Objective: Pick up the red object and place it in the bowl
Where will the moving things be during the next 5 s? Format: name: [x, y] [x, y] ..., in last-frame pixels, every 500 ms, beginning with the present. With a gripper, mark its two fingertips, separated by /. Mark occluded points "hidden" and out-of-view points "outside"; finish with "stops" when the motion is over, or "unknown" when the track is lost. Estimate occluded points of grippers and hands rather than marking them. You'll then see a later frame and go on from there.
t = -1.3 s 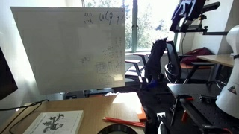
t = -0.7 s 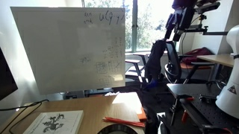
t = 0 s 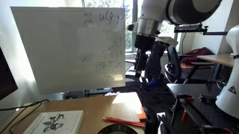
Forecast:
bundle of red sticks: [124, 121] [124, 121] [124, 121] [124, 121] [124, 121] [124, 121] [124, 121] [123, 121] [122, 121] [117, 108] hidden
gripper: [135, 70]/[137, 77] [124, 90]/[122, 102] [126, 107]/[124, 121] [126, 109]/[122, 122] [126, 105]/[121, 117] [124, 107]/[121, 120] [123, 112]/[120, 124] [121, 118]/[120, 123] [120, 120]/[119, 121] [110, 106]/[110, 106] [107, 113]/[106, 114]

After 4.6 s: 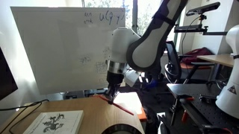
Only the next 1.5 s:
gripper: [111, 103]/[110, 103] [107, 121]/[106, 122] outside [117, 125]/outside

